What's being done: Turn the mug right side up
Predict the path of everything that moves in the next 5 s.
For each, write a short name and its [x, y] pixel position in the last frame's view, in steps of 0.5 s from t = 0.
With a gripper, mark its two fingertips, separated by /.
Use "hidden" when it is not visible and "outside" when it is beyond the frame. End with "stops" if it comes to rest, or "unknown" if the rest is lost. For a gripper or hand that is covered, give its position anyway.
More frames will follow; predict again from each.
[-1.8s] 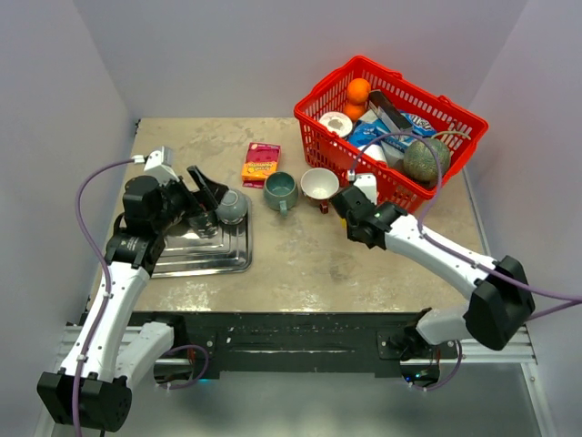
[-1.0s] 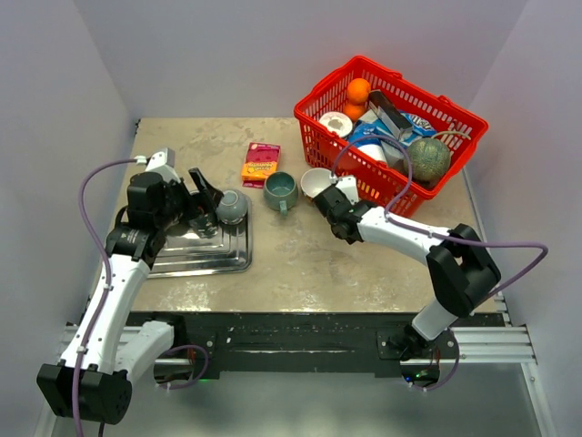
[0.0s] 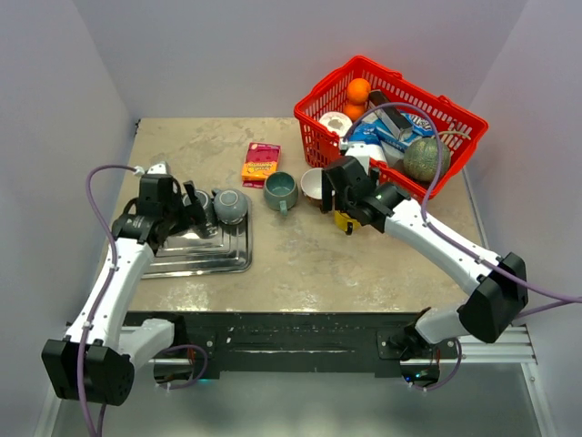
small grey-blue mug: hidden [148, 228] [148, 228] [149, 228] [153, 230] [164, 238] [168, 240] stops
robot's left gripper: [170, 225]/[201, 213] [123, 231]/[148, 208] [111, 243]/[128, 216] [113, 244]/[126, 221] [121, 249]/[131, 229] [140, 267]/[148, 247] [154, 270]/[161, 252] [167, 265]/[180, 247] [161, 253]/[170, 246] [165, 250]/[169, 246] [167, 248]/[170, 245]
robot's right gripper: [331, 198]/[361, 197] [332, 204]/[362, 202] [332, 205]/[362, 202] [329, 205]/[358, 202] [327, 205]/[357, 203] [325, 212]/[354, 209] [323, 216]/[352, 213] stops

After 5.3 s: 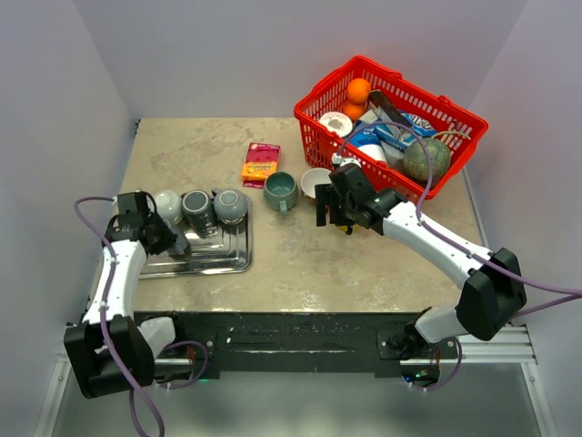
small grey-blue mug: [176, 240] [193, 226] [202, 225] [218, 225] [233, 227] hidden hidden hidden [276, 204] [291, 200] [286, 202]
robot's left gripper: [172, 243]/[175, 241] [194, 227]/[196, 225] [204, 219]/[205, 218] [226, 221]/[227, 220] [243, 216]/[244, 214] [245, 208]/[246, 206] [248, 207]/[249, 205] [248, 204]/[249, 202] [246, 212]/[263, 195] [264, 211]/[284, 212] [267, 203]/[286, 208]
robot's right gripper: [319, 218]/[346, 216] [291, 211]/[315, 208] [276, 215]/[296, 212] [243, 236]/[264, 224] [239, 231]/[264, 222] [239, 219]/[263, 214] [242, 220]/[258, 216] [247, 216]/[249, 216] [286, 206]/[289, 206] [297, 201]/[298, 203] [292, 199]/[293, 201]

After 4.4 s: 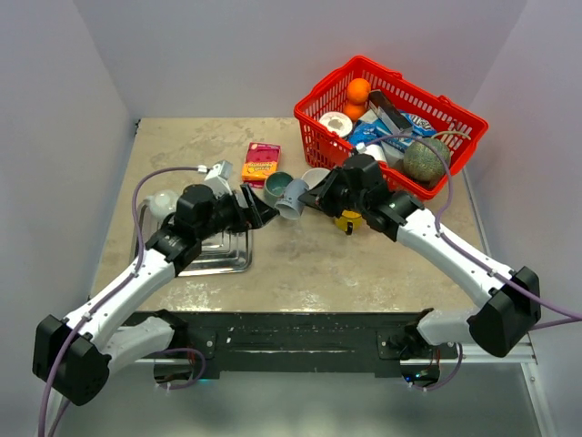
small grey-blue mug: [292, 199] [287, 201] [283, 203] [279, 207] [276, 222] [274, 228] [272, 232] [276, 234] [301, 227] [320, 220] [326, 218]
robot's left gripper: [257, 214]/[278, 211] [268, 204]/[285, 207] [269, 203]/[273, 204] [268, 205]/[271, 205] [266, 222]/[269, 223] [265, 231]/[268, 232] [264, 234]/[267, 236] [261, 229]/[269, 233] [241, 212]/[273, 217] [235, 217]/[268, 218] [234, 219]/[267, 220]
robot's right gripper: [301, 199]/[303, 201] [293, 200]/[294, 202] [290, 199]/[291, 201] [293, 200]/[311, 214] [298, 227]/[316, 207] [287, 242]/[296, 223] [282, 246]/[288, 235] [285, 241]/[287, 238] [315, 241]/[318, 239] [324, 235]/[327, 235] [324, 233]/[329, 233]

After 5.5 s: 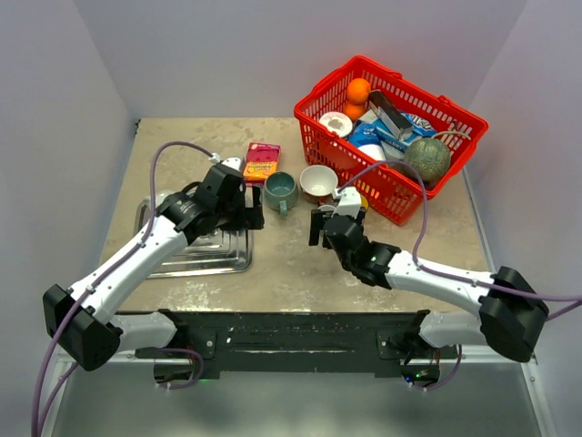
white speckled mug: [166, 207] hidden [166, 207] [166, 207] [166, 207] [168, 210] [172, 215] [188, 223] [211, 228] [247, 232] [260, 242]
tall dark grey mug: [199, 212] [199, 212] [199, 212] [199, 212] [199, 212] [202, 214] [207, 217] [216, 220] [223, 221] stops
round grey-blue mug: hidden [231, 207] [231, 207] [231, 207] [231, 207] [233, 207] [237, 207] [245, 206] [251, 206] stops
metal tray: [193, 236] [193, 236] [193, 236] [193, 236] [193, 236] [196, 236] [201, 237] [210, 239] [216, 240] stops
robot's left gripper: [229, 221]/[262, 220] [186, 215]/[217, 204] [140, 211]/[161, 187] [142, 202]/[154, 183] [145, 205]/[155, 190] [149, 200]/[152, 196] [168, 200]/[172, 196] [174, 216]/[179, 213] [207, 204]/[211, 202] [244, 209]/[246, 212] [254, 222]/[254, 226]
robot's right gripper: [312, 225]/[340, 223] [312, 221]/[342, 217] [314, 226]/[344, 221] [318, 227]/[347, 223] [321, 226]/[349, 222] [322, 225]/[351, 221] [316, 219]/[344, 214] [303, 216]/[331, 210] [285, 210]/[311, 199] [259, 216]/[266, 186] [258, 226]/[258, 204]

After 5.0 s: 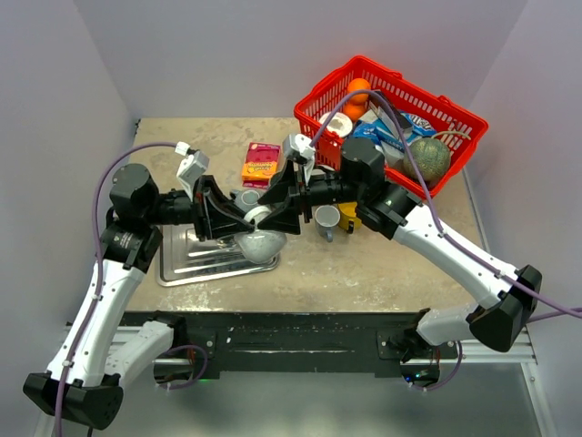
white speckled mug: [260, 242] [263, 247] [278, 240] [297, 231] [294, 233] [292, 229] [289, 231] stops
tall dark grey mug: [223, 221] [223, 221] [223, 221] [223, 221] [221, 221] [215, 219] [210, 219] stops
metal tray: [216, 240] [216, 240] [216, 240] [216, 240] [215, 240] [210, 238] [203, 237] stops
robot's left gripper: [254, 221]/[254, 226] [255, 226]/[255, 230] [249, 195]/[263, 209] [190, 227]/[208, 216] [172, 259]/[181, 251] [154, 250]/[161, 243] [147, 245]/[154, 237] [147, 234]/[156, 224] [151, 226]/[162, 211] [146, 226]/[166, 204] [142, 217]/[164, 196]
robot's right gripper: [258, 225]/[258, 202] [256, 226]/[256, 222] [274, 222]/[276, 218] [288, 219]/[290, 215] [286, 221]/[289, 217] [284, 227]/[286, 222] [275, 236]/[275, 232] [270, 235]/[269, 231] [274, 242]/[273, 235] [276, 255]/[273, 226] [273, 228]/[298, 202]

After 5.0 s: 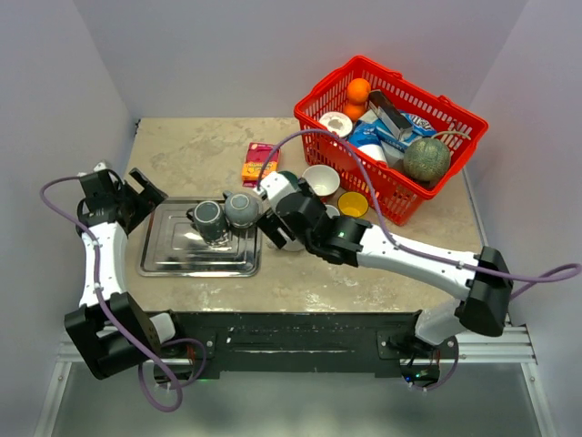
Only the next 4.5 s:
tall dark grey mug: [209, 219] [209, 219] [209, 219] [209, 219] [209, 219] [209, 219] [211, 220] [206, 214] [221, 218] [237, 223]
robot's left gripper: [143, 217]/[165, 196] [171, 235]/[194, 216] [167, 230]/[187, 207] [172, 228]/[184, 200] [188, 226]/[194, 202] [193, 217]/[196, 207] [195, 210]/[196, 207] [195, 198]/[197, 195] [229, 199]/[231, 199] [240, 204]/[241, 205]
robot's right gripper: [274, 226]/[300, 201] [297, 263]/[317, 253] [304, 245]/[315, 241] [295, 238]/[307, 234] [298, 231]/[318, 224] [305, 233]/[325, 226] [307, 232]/[327, 226] [301, 225]/[332, 215] [262, 203]/[285, 182] [251, 225]/[260, 192]

